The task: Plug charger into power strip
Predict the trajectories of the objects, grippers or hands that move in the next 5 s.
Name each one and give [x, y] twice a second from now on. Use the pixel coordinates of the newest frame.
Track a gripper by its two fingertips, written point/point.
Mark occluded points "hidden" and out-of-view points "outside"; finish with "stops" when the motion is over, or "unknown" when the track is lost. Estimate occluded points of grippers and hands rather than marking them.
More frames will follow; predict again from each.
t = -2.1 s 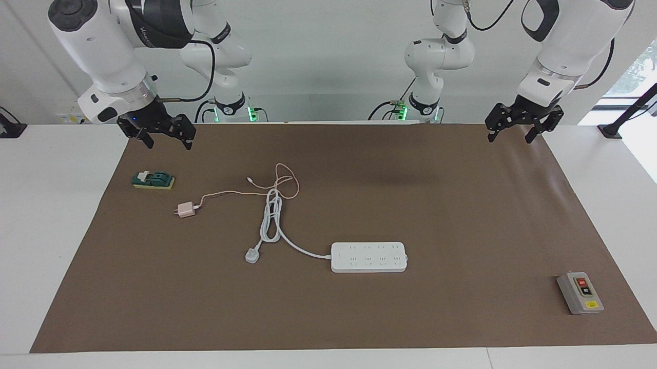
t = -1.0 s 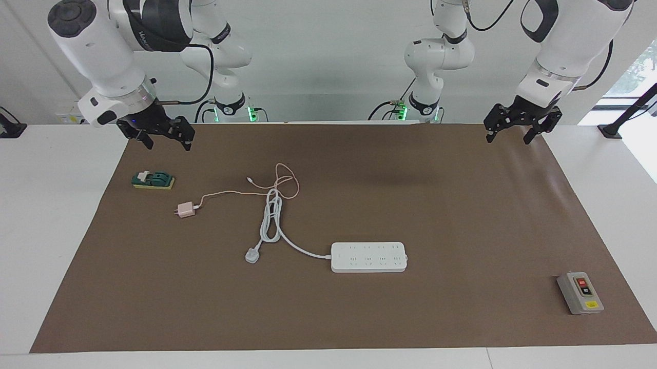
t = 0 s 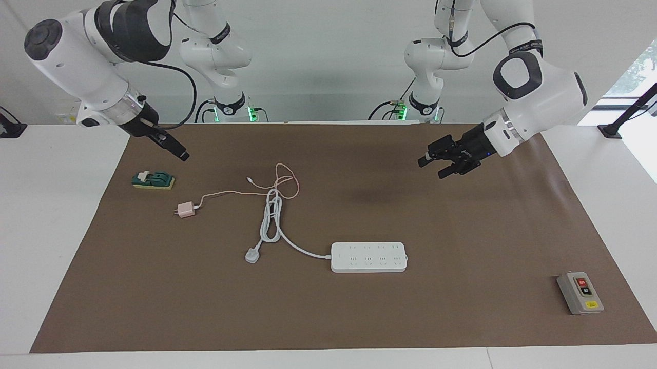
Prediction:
pink charger with cable: [186, 210] [186, 210] [186, 210] [186, 210] [186, 209] [186, 209] [186, 209] [187, 207] [194, 199] [215, 192] [246, 187]
robot's left gripper: [422, 164]/[440, 175] [405, 165]/[413, 180] [391, 175]/[393, 193] [387, 170]/[382, 189] [377, 168]/[371, 186] [371, 168]/[366, 186] stops
robot's right gripper: [165, 143]/[185, 158] [170, 161]/[180, 182] [173, 175]/[175, 199] [180, 189]/[184, 212] [182, 195]/[187, 217] [179, 196]/[184, 218] [180, 197]/[185, 218] [183, 200]/[187, 215] [189, 198]/[192, 209] [213, 185]/[215, 198] [244, 183]/[246, 196]

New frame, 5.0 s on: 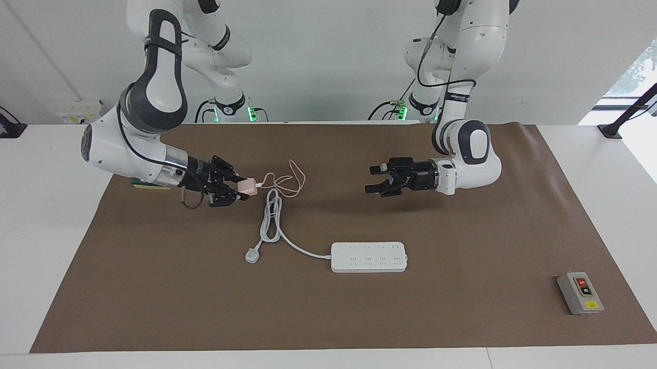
pink charger with cable: [246, 187] [279, 186] [303, 189] [321, 191] [331, 189] [333, 188] [343, 186] stops
robot's left gripper: [373, 171]/[368, 189] [366, 173]/[362, 190] [357, 174]/[355, 192] [353, 176]/[352, 193] [353, 177]/[352, 194] [349, 178]/[349, 195] [344, 179]/[346, 197] [345, 182]/[347, 199] [345, 182]/[347, 199] [342, 187]/[343, 196] [342, 188]/[343, 194]
robot's right gripper: [245, 183]/[246, 197] [281, 183]/[282, 197] [301, 186]/[301, 200] [321, 187]/[321, 200] [328, 185]/[329, 198] [329, 184]/[330, 198] [340, 182]/[341, 194] stops

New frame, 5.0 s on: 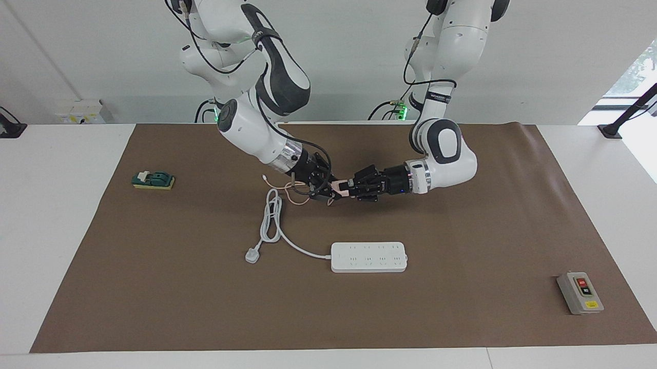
pink charger with cable: [341, 189] [343, 190] [349, 195] [366, 205] [382, 212] [406, 204] [439, 188] [465, 180] [479, 179] [490, 178] [493, 175]
robot's left gripper: [342, 188]/[343, 194] [344, 189]/[344, 196] [347, 191]/[348, 198] [370, 206]/[371, 212] [385, 215]/[386, 219] [404, 204]/[409, 207] [437, 189]/[444, 191] [473, 179]/[482, 180] [476, 179]/[486, 179] [488, 179]/[498, 179] [488, 175]/[497, 174]
robot's right gripper: [337, 184]/[338, 197] [335, 183]/[336, 200] [331, 179]/[332, 204] [316, 181]/[318, 206] [297, 179]/[308, 198] [262, 170]/[282, 182] [208, 169]/[236, 172] [197, 160]/[229, 161] [176, 153]/[209, 154] [171, 141]/[205, 141] [172, 140]/[205, 142]

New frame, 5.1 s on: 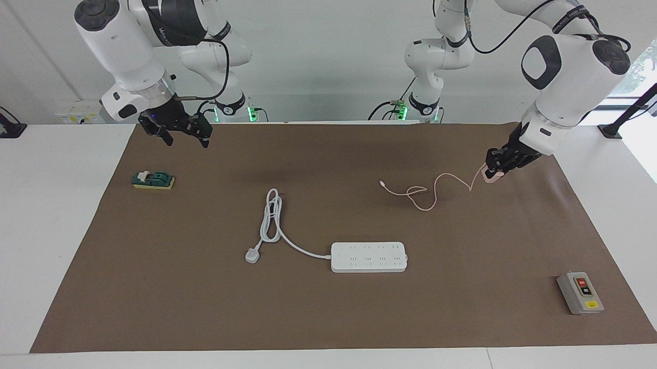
pink charger with cable: [493, 174] [495, 174] [493, 175] [474, 187] [452, 204] [431, 219] [413, 229] [403, 235] [400, 234] stops
robot's left gripper: [489, 175]/[499, 174] [493, 176]/[502, 174] [496, 178]/[502, 172] [483, 185]/[485, 177] [456, 209]/[456, 199] [437, 225]/[436, 215] [418, 234]/[416, 225] [410, 239]/[408, 230] [405, 237]/[403, 228] [405, 238]/[403, 229] [405, 243]/[403, 234]
robot's right gripper: [172, 143]/[205, 144] [173, 147]/[206, 151] [170, 133]/[203, 136] [165, 132]/[198, 136] [157, 133]/[190, 135] [151, 133]/[185, 135] [145, 140]/[180, 142] stops

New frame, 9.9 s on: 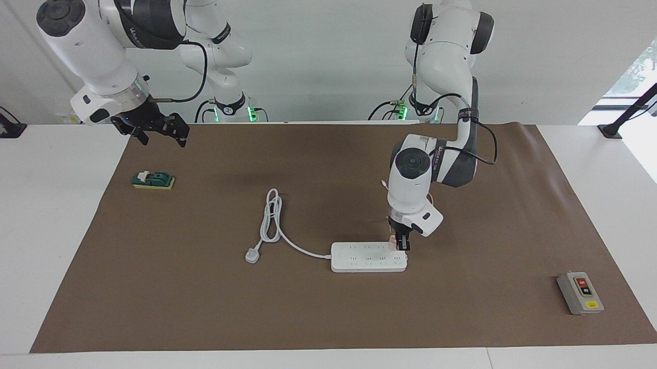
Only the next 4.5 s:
robot's left gripper: [400, 247]/[399, 238] [401, 247]/[399, 235] [410, 250]/[406, 223] [440, 228]/[440, 200] [493, 189]/[505, 166] [529, 148]/[553, 135] [503, 129]/[534, 123] [492, 129]/[524, 125] [488, 126]/[521, 127] [482, 125]/[516, 127]

